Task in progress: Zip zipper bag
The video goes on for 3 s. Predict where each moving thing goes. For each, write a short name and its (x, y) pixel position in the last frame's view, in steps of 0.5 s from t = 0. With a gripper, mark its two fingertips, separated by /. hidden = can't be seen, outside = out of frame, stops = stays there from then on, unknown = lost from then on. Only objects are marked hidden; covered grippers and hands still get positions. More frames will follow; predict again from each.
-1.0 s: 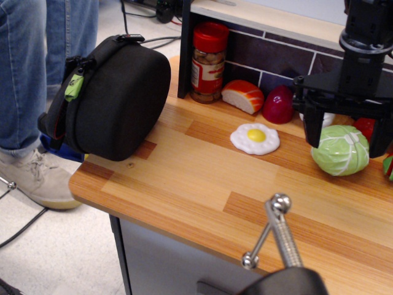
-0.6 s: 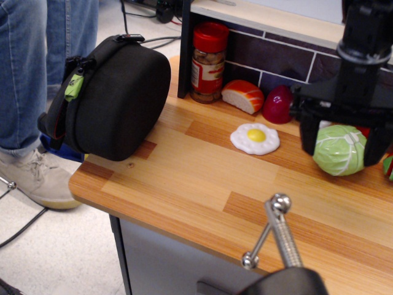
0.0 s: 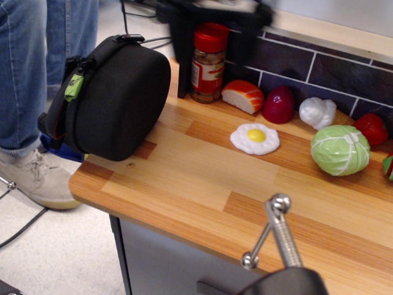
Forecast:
black robot gripper: (183, 63)/(240, 65) (98, 47)/(150, 54) (49, 53)/(95, 66) (54, 78)/(88, 89) (60, 96)/(79, 103) (57, 111)/(68, 115) (48, 143)/(58, 146)

